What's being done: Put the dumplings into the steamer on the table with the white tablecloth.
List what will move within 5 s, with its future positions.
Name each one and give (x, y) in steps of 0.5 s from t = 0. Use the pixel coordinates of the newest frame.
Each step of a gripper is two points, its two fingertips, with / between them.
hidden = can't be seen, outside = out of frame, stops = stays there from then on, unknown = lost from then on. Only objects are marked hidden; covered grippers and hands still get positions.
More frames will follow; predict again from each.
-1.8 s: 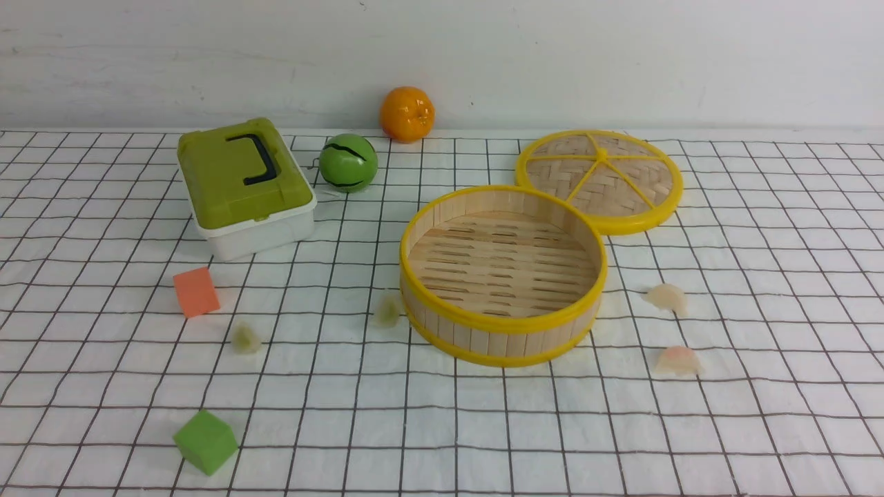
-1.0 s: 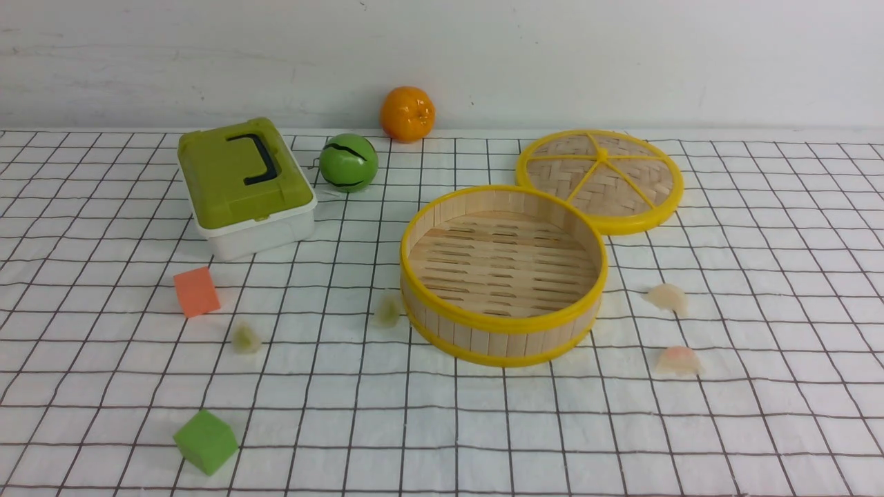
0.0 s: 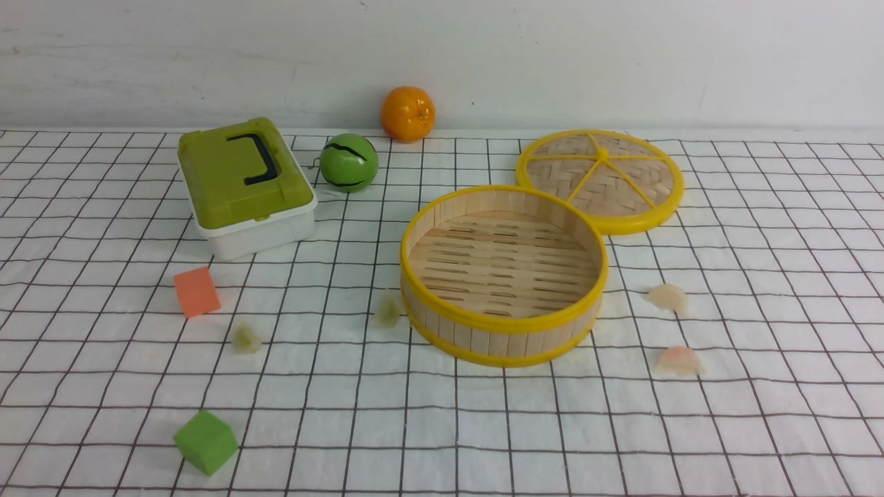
pale green dumpling: (388, 311) (388, 311) (388, 311) (387, 311) (385, 312) (383, 313) (372, 280) hidden (471, 258) stops
robot's left gripper: outside outside (20, 237)/(53, 221) (239, 280)/(243, 278) (363, 277)/(395, 286) (369, 309)/(402, 323) (368, 281)/(386, 287) (473, 239)/(492, 240) (442, 254)/(484, 260) (211, 146)/(259, 148) (209, 334)/(252, 324)
robot's right gripper: outside outside outside (869, 464)/(871, 464) (859, 455)/(861, 455) (859, 455)/(862, 454) (858, 454)/(861, 454) (855, 448)/(860, 448) (854, 449)/(860, 448) (851, 449)/(858, 448) (847, 445)/(854, 445)

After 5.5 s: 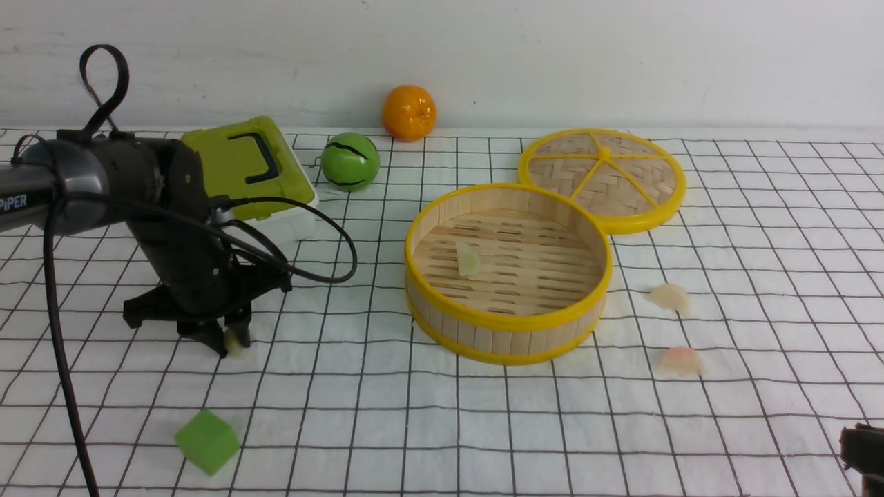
pale green dumpling: (235, 341) (419, 232) (472, 225) (492, 245) (504, 257) (504, 257) (504, 257) (503, 257) (498, 257) (492, 257) (490, 255)
robot's left gripper: (229, 343)/(249, 338) (399, 208)/(414, 205) (494, 249)/(509, 249) (479, 248)/(515, 248) outside (178, 285)/(186, 288) outside outside outside outside outside
robot's right gripper: (846, 445)/(855, 444) (845, 444)/(857, 443) (842, 451)/(856, 451) (838, 460)/(853, 458) (750, 365)/(780, 358) (670, 337)/(698, 314) (668, 379)/(685, 359) (676, 358)/(686, 352) (520, 245)/(533, 240) (521, 265)/(535, 264) (551, 206)/(589, 207)

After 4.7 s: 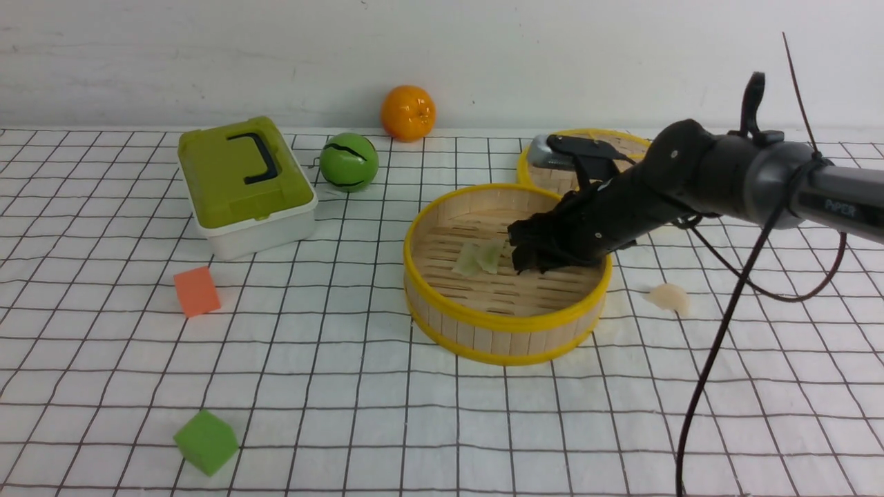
cream white dumpling: (668, 298) (668, 298) (672, 293) (654, 265) (560, 257) (550, 261) stops
robot's right gripper: (517, 263)/(540, 263) (619, 195)/(657, 184) (650, 309)/(677, 291) (653, 231)/(669, 224) (551, 258)/(564, 256) (612, 151)/(643, 149) outside outside outside outside outside

